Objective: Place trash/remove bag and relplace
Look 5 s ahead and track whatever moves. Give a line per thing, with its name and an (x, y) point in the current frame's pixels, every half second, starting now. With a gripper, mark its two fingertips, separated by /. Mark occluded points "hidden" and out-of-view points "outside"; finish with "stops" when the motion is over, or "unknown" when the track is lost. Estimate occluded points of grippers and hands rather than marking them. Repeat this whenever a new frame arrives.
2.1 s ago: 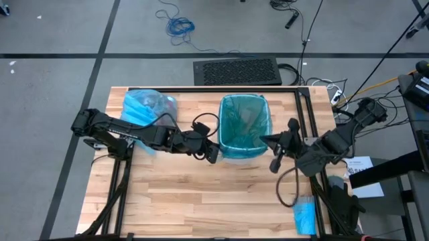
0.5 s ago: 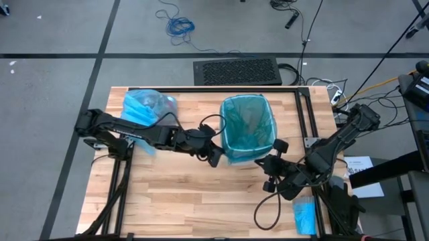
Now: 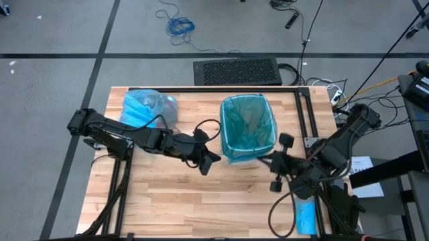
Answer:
white plastic trash bin: (248, 129) (248, 129) (248, 129) (248, 129) (247, 129) (245, 128) (242, 127) (238, 125) (233, 125) stops
empty blue trash bag: (248, 128) (248, 128) (248, 128) (248, 127) (247, 126) (245, 125) (242, 123) (238, 122) (233, 122) stops
robot's left gripper: (221, 158)/(221, 158) (224, 149)/(224, 149) (228, 156)/(228, 156) (239, 167)/(239, 167) (241, 152)/(241, 152) (236, 151)/(236, 151) (221, 137)/(221, 137) (212, 125)/(212, 125) (207, 119)/(207, 119) (201, 124)/(201, 124) (199, 127)/(199, 127)
robot's right gripper: (257, 158)/(257, 158) (270, 107)/(271, 107) (259, 82)/(260, 81) (255, 81)/(255, 81) (254, 90)/(254, 90) (254, 101)/(254, 101) (259, 105)/(259, 105) (262, 121)/(262, 121) (258, 129)/(258, 129) (259, 119)/(259, 119) (268, 115)/(268, 115)

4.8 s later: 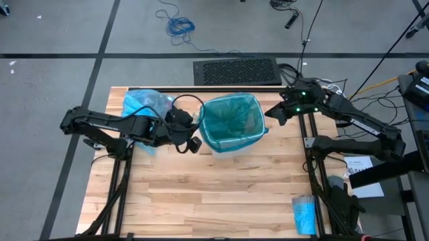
robot's left gripper: (200, 126)/(200, 126) (199, 128)/(199, 128) (199, 128)/(199, 128) (199, 131)/(199, 131) (205, 120)/(205, 120) (192, 112)/(192, 112) (189, 116)/(189, 116) (190, 117)/(190, 117) (190, 117)/(190, 117) (193, 122)/(193, 122) (192, 122)/(192, 122)
robot's right gripper: (264, 114)/(264, 114) (265, 126)/(265, 126) (259, 134)/(259, 134) (269, 120)/(269, 120) (259, 112)/(259, 112) (228, 109)/(228, 109) (221, 110)/(221, 110) (221, 110)/(221, 110) (221, 112)/(221, 112) (220, 125)/(220, 125) (221, 134)/(221, 134)

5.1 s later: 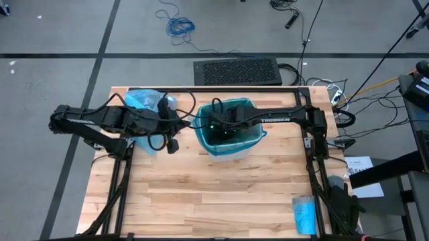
white plastic trash bin: (229, 129) (228, 127) (228, 123) (228, 121) (228, 120) (231, 120) stops
empty blue trash bag: (229, 127) (228, 124) (228, 119) (228, 117) (228, 115) (231, 116) stops
robot's left gripper: (191, 123)/(191, 123) (186, 126)/(186, 126) (177, 114)/(177, 114) (187, 119)/(187, 119) (199, 120)/(199, 120) (205, 129)/(205, 129) (199, 128)/(199, 128) (197, 134)/(197, 134) (196, 130)/(196, 130) (208, 135)/(208, 135) (216, 138)/(216, 138)
robot's right gripper: (220, 136)/(220, 136) (220, 132)/(220, 132) (219, 128)/(219, 128) (216, 123)/(216, 123) (215, 124)/(215, 124) (216, 124)/(216, 124) (217, 121)/(217, 121) (225, 104)/(225, 104) (257, 88)/(257, 88) (258, 103)/(258, 103) (259, 114)/(259, 114)

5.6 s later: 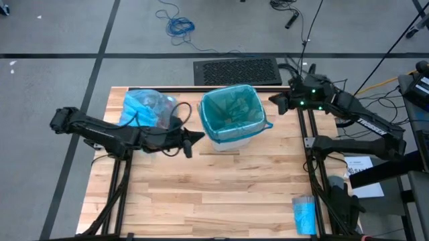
white plastic trash bin: (233, 118) (233, 118) (231, 118) (224, 121) stops
empty blue trash bag: (233, 114) (233, 114) (231, 114) (224, 118) (224, 118) (224, 118) stops
robot's left gripper: (206, 135)/(206, 135) (192, 125)/(192, 125) (187, 126)/(187, 126) (176, 123)/(176, 123) (176, 123)/(176, 123) (176, 125)/(176, 125) (176, 129)/(176, 129) (176, 129)/(176, 129) (175, 129)/(175, 129) (176, 127)/(176, 127) (166, 125)/(166, 125)
robot's right gripper: (268, 100)/(268, 100) (242, 104)/(242, 104) (229, 110)/(229, 110) (223, 106)/(223, 106) (215, 112)/(215, 112) (217, 124)/(217, 124) (217, 126)/(217, 126) (217, 118)/(217, 118) (219, 105)/(219, 105) (231, 107)/(231, 107) (241, 105)/(241, 105)

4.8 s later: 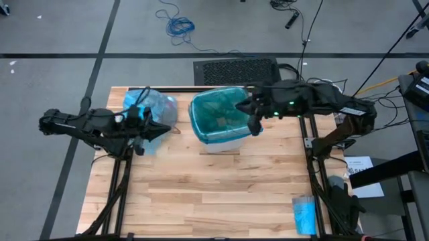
robot's left gripper: (172, 129)/(172, 129) (157, 121)/(157, 121) (159, 124)/(159, 124) (157, 128)/(157, 128) (157, 133)/(157, 133) (165, 140)/(165, 140) (169, 142)/(169, 142) stops
robot's right gripper: (236, 107)/(236, 107) (251, 104)/(251, 104) (260, 113)/(260, 113) (270, 120)/(270, 120) (267, 130)/(267, 130) (267, 135)/(267, 135) (267, 135)/(267, 135) (264, 141)/(264, 141) (271, 142)/(271, 142) (273, 149)/(273, 149) (269, 153)/(269, 153)

